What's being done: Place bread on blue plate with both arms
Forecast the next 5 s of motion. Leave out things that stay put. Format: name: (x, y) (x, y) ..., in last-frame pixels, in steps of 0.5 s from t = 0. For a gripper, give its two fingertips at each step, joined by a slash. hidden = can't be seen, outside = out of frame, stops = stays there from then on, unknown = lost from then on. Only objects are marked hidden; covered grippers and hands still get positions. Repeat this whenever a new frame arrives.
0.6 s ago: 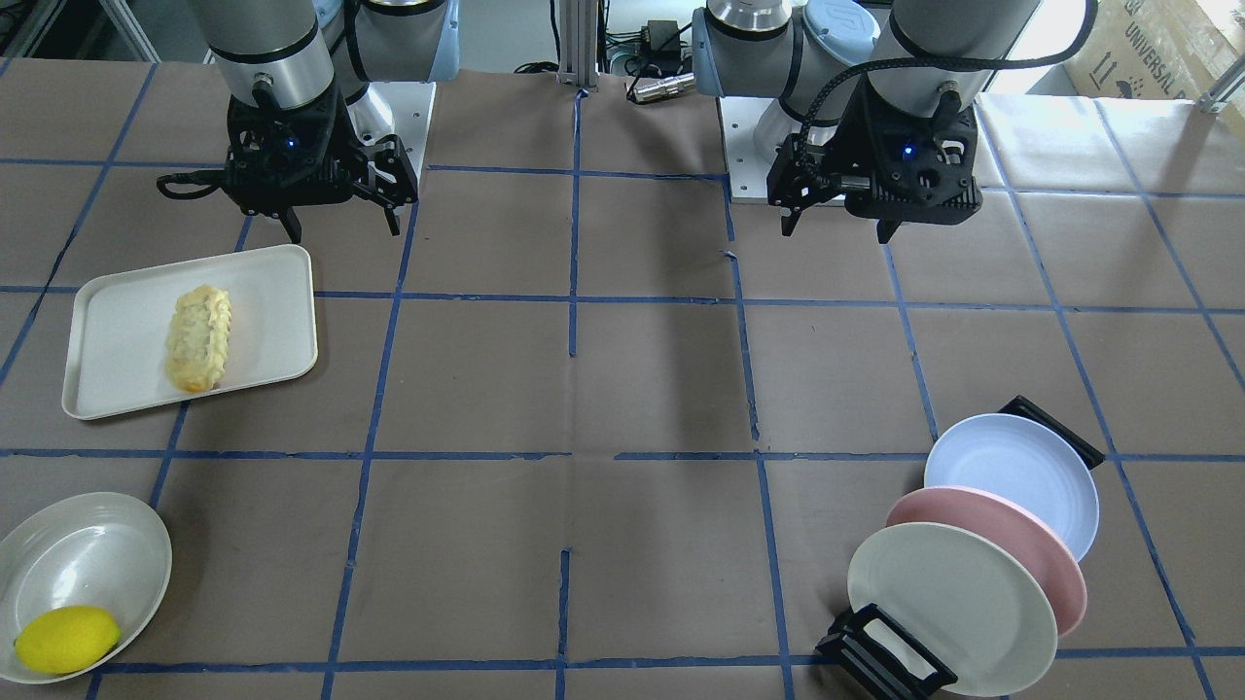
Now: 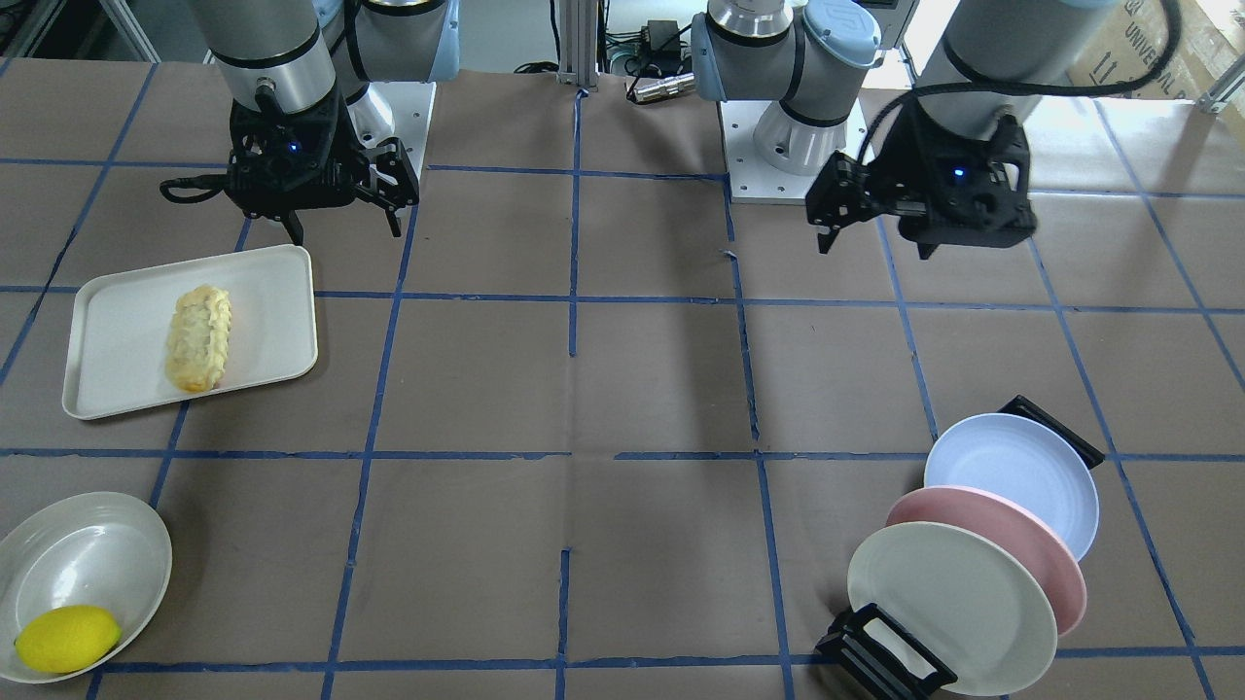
yellow bread: (196, 338) (196, 338) (196, 338) (196, 338) (197, 338) (200, 338) (217, 313) (265, 249) (332, 208) (343, 221) (344, 225)
light blue plate: (1012, 492) (1012, 492) (1012, 492) (1012, 492) (1012, 492) (1014, 490) (1024, 479) (1040, 441) (1018, 366) (848, 329) (664, 373)
robot's left gripper: (917, 254)/(827, 248) (1086, 337)/(997, 330) (1187, 428)/(1109, 417) (1157, 484)/(1097, 474) (1107, 497)/(1060, 490) (1071, 495)/(1052, 492) (1086, 485)/(1081, 484) (1114, 447)/(1108, 446) (1096, 367)/(1090, 365) (921, 310)/(914, 309) (730, 362)/(723, 361)
robot's right gripper: (394, 234)/(304, 241) (349, 261)/(262, 273) (269, 306)/(186, 324) (228, 347)/(150, 365) (239, 348)/(167, 363) (226, 353)/(176, 361) (210, 336)/(196, 337) (273, 265)/(261, 265) (339, 229)/(328, 230) (349, 238)/(337, 238) (350, 242)/(338, 242)

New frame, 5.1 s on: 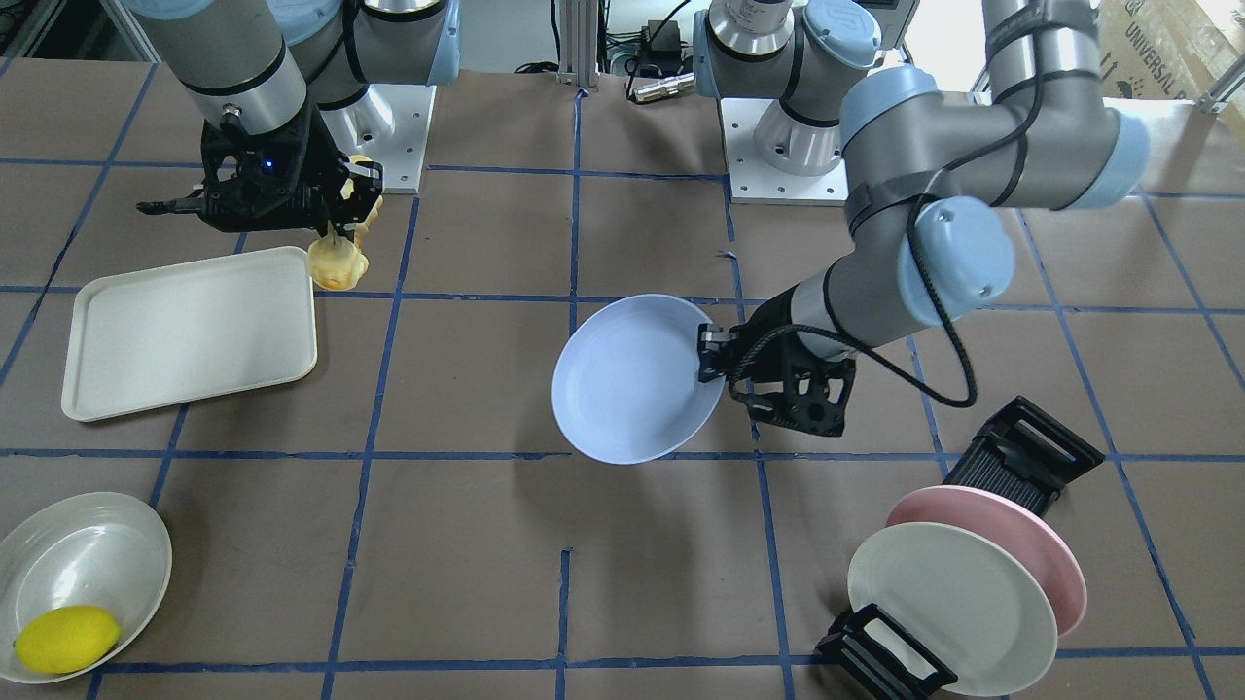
yellow bread: (344, 226) (382, 256) (419, 286) (457, 321) (499, 375) (542, 428) (556, 447) stops
light blue plate: (638, 379) (608, 397) (579, 415) (554, 430) stops
robot's left gripper: (709, 375)/(702, 373) (629, 414)/(623, 412) (631, 418)/(615, 413) (727, 418)/(657, 405) (846, 345)/(765, 340) (882, 295)/(794, 291) (891, 287)/(802, 284) (892, 286)/(803, 283) (899, 284)/(808, 282) stops
robot's right gripper: (349, 243)/(338, 243) (352, 245)/(340, 246) (364, 256)/(352, 257) (463, 345)/(452, 347) (540, 442)/(531, 445) (567, 459)/(534, 469) (567, 420)/(493, 442) (464, 343)/(383, 362) (389, 262)/(298, 276) (388, 228)/(294, 242) (390, 228)/(297, 242)

